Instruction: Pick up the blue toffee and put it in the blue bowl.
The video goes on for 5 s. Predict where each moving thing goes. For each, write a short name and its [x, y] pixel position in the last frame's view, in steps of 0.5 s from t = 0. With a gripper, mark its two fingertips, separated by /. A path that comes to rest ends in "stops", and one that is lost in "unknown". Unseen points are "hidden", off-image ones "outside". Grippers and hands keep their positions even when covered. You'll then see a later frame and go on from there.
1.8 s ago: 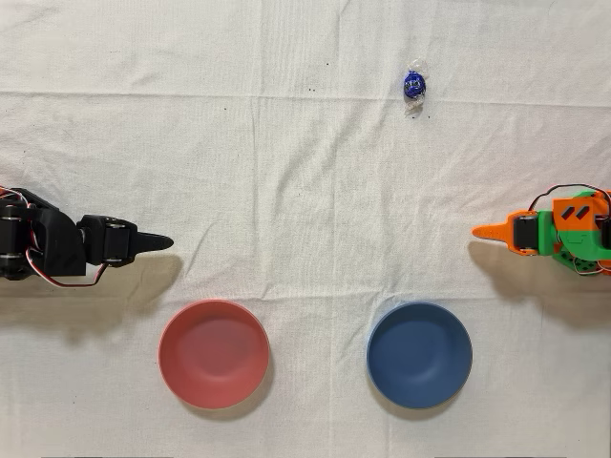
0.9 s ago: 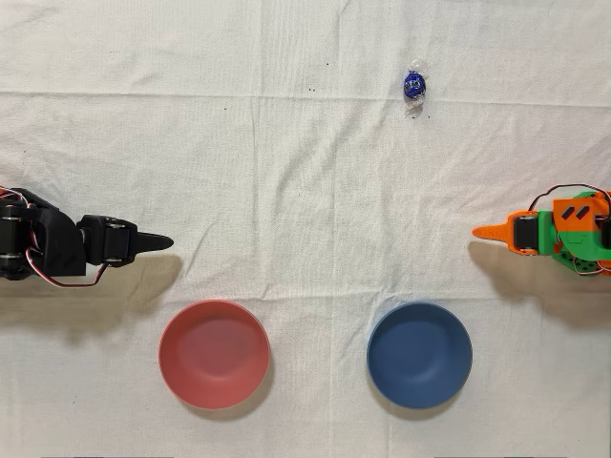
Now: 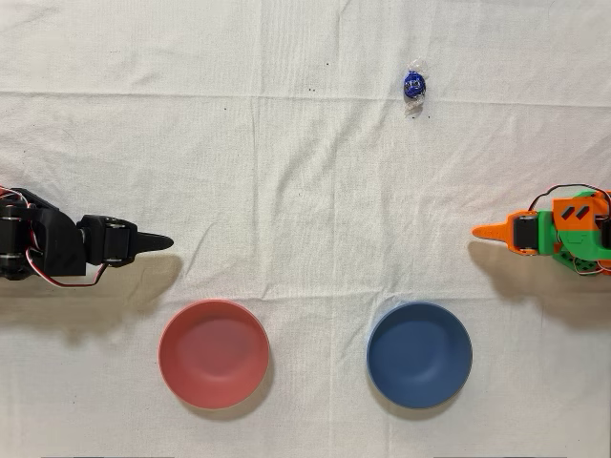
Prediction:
gripper: [473, 234]/[472, 234] [473, 234]/[472, 234] [474, 232]/[474, 232] [480, 225]/[480, 225] [482, 210]/[482, 210] [465, 162]/[460, 160] [461, 107]/[450, 97] [451, 89]/[431, 70] [432, 92]/[410, 75] [421, 93]/[398, 76] [415, 102]/[393, 88]

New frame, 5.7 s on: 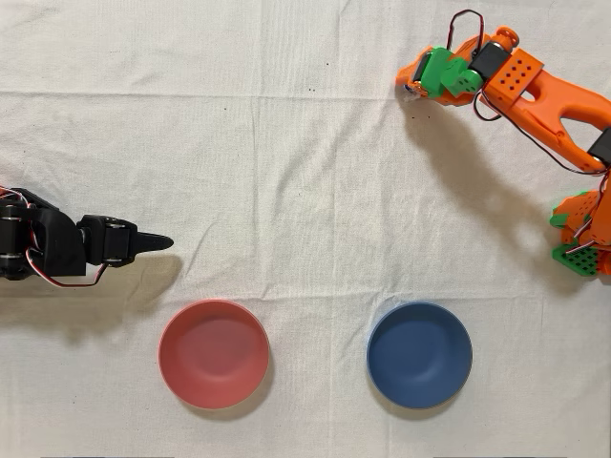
blue wrapped toffee: [413, 83] [414, 82] [415, 89] [415, 130] [416, 223] [420, 313] [433, 373] [422, 367] [394, 366] [397, 366] [400, 365]
gripper: [418, 95]/[399, 83] [419, 90]/[405, 82] [423, 97]/[410, 89] [419, 130]/[404, 125] [415, 219]/[399, 221] [424, 319]/[411, 328] [438, 374]/[426, 386] [433, 362]/[421, 373] [427, 351]/[399, 375] [439, 326]/[428, 333] [449, 266]/[449, 266]

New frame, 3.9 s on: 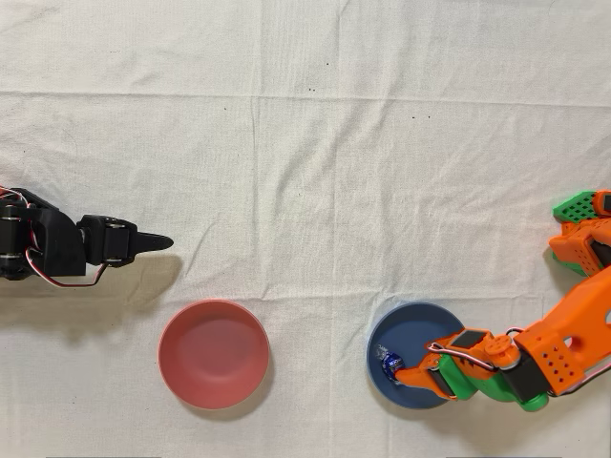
gripper: [427, 352]/[400, 374] [435, 331]/[418, 343] [447, 277]/[446, 277] [467, 242]/[467, 242] [468, 229]/[468, 229] [465, 226]/[465, 226] [474, 232]/[474, 232] stops

